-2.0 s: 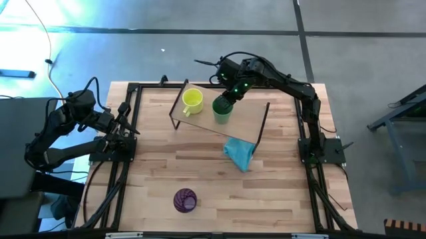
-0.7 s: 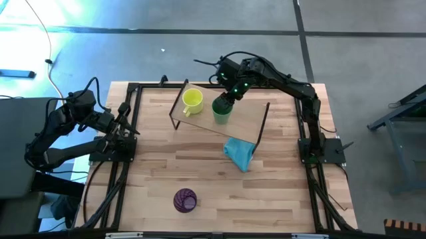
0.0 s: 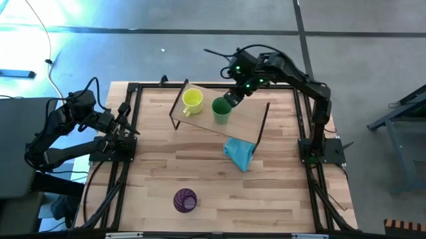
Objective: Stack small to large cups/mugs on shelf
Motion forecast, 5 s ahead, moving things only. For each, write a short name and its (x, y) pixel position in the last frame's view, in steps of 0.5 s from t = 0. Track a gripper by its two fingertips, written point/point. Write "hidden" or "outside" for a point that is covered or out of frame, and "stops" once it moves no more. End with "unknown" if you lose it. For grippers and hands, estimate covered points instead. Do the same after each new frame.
robot's left gripper: (140, 135)/(136, 141) (140, 135)/(136, 141) (140, 135)/(136, 141) (139, 137)/(135, 143) (148, 139)/(144, 145) stops
robot's right gripper: (229, 99)/(233, 96) (239, 102)/(243, 98) (240, 133)/(242, 126) (232, 169)/(234, 162) (215, 181)/(216, 174) (202, 185)/(201, 178) (194, 188)/(192, 182) (190, 195)/(188, 189) (183, 194)/(182, 188) (183, 194)/(182, 188) (186, 191)/(185, 185)

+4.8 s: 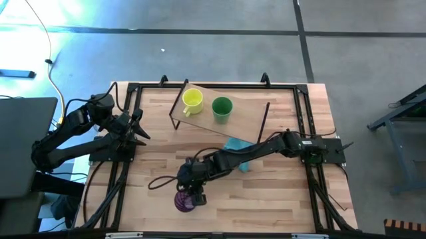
purple plastic cup: (186, 200) (186, 200) (187, 199) (187, 199) (187, 199) (187, 196) (188, 193) (190, 190) (192, 187) (196, 181) (204, 169)
robot's right gripper: (185, 192)/(185, 185) (186, 191)/(185, 186) (185, 189)/(185, 188) (184, 189)/(184, 189) (185, 189)/(185, 189) (185, 186)/(185, 186) (186, 185)/(186, 185) (187, 180)/(187, 180) (190, 176)/(190, 176) (193, 170)/(193, 170) (204, 157)/(204, 157)

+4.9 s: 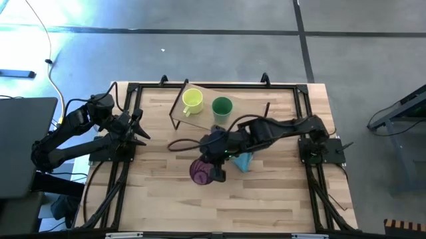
purple plastic cup: (202, 171) (212, 161) (222, 151) (231, 141) (240, 133) (244, 126) (248, 120) (250, 121) (252, 120) (252, 114) (254, 111)
robot's right gripper: (201, 160)/(201, 160) (213, 149)/(213, 149) (224, 139)/(224, 139) (233, 131)/(233, 131) (245, 121)/(245, 121) (248, 115)/(248, 115) (253, 108)/(253, 108) (254, 109)/(254, 109) (255, 109)/(255, 109) (257, 101)/(257, 101) (260, 99)/(260, 99)

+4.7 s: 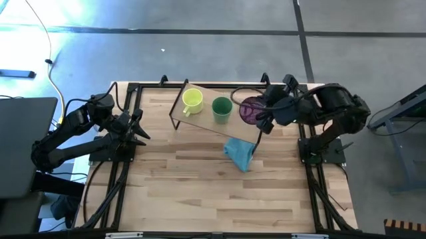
robot's right gripper: (257, 99)/(257, 99) (265, 98)/(265, 98) (266, 103)/(266, 103) (264, 105)/(264, 105) (263, 100)/(263, 100) (262, 99)/(262, 99) (259, 98)/(259, 98) (255, 98)/(255, 98) stops

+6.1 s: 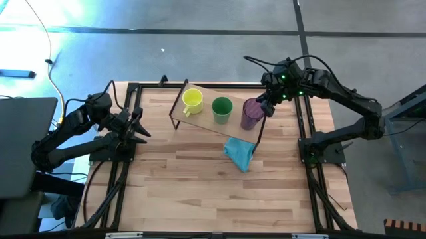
robot's left gripper: (151, 137)/(147, 143) (151, 137)/(147, 143) (151, 137)/(147, 143) (151, 137)/(147, 143) (151, 137)/(147, 143) (151, 137)/(147, 143) (151, 137)/(147, 142) (147, 138)/(142, 143) (139, 129)/(135, 136) (145, 114)/(142, 122) (155, 128)/(152, 134)
robot's right gripper: (255, 100)/(255, 100) (254, 101)/(255, 99) (253, 102)/(254, 100) (253, 103)/(254, 100) (253, 103)/(255, 99) (254, 100)/(256, 96) (257, 100)/(258, 96) (275, 109)/(274, 102) (293, 125)/(290, 117) (304, 124)/(303, 116) (284, 132)/(282, 125)

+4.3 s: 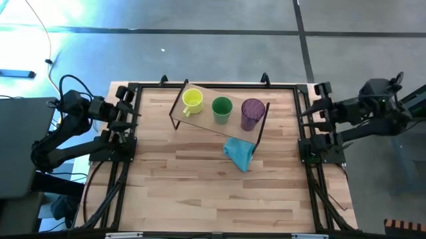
robot's left gripper: (141, 117)/(138, 125) (152, 123)/(149, 130) (157, 129)/(154, 136) (152, 129)/(149, 136) (151, 115)/(150, 122) (151, 108)/(151, 114) (153, 114)/(152, 120) (156, 118)/(155, 124) stops
robot's right gripper: (300, 126)/(297, 118) (290, 129)/(289, 121) (281, 136)/(279, 129) (289, 124)/(289, 117) (291, 111)/(292, 105) (287, 107)/(289, 102) (277, 114)/(277, 109) (273, 127)/(273, 121) (276, 128)/(276, 122) (272, 130)/(273, 125) (270, 134)/(270, 128)

